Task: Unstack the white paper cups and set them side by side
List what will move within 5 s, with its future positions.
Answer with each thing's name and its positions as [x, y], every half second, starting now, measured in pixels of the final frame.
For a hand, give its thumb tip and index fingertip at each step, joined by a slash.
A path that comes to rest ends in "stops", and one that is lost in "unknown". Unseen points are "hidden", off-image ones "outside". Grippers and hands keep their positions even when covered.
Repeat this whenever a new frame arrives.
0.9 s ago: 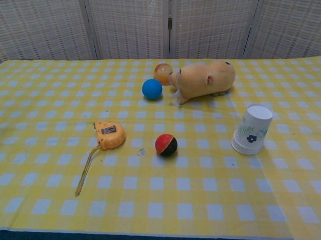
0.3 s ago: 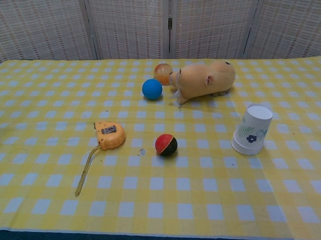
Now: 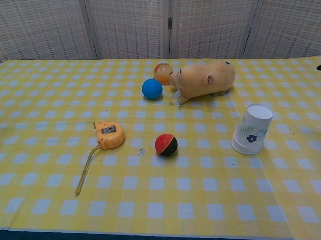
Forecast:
white paper cup with dark blue flower: [254, 127] [254, 127] [254, 127] [254, 127] [254, 126] [255, 123] [265, 105] [269, 102] [264, 113] [265, 108] [253, 99]
white paper cup with pale flower and lettering: [252, 133] [252, 133] [252, 133] [252, 133] [252, 133] [252, 130] [261, 112] [264, 110] [258, 124] [253, 132] [253, 132]
black and silver robot hand: [320, 104]/[317, 69] [294, 116]/[271, 87] [277, 122]/[251, 96] [269, 121]/[246, 102] [265, 121]/[245, 105] [265, 117]/[246, 104] [278, 98]/[258, 85] [282, 96]/[262, 82] [277, 107]/[258, 93] [280, 101]/[260, 88] [270, 92]/[249, 78]

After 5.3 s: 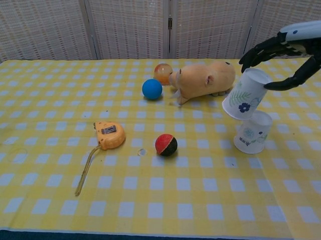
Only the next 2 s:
white paper cup with dark blue flower: [247, 94] [227, 125] [226, 127] [223, 133] [224, 133]
black and silver robot hand: [264, 86]/[242, 73] [238, 118]/[221, 104] [237, 120]/[219, 107] [249, 107]/[227, 89] outside

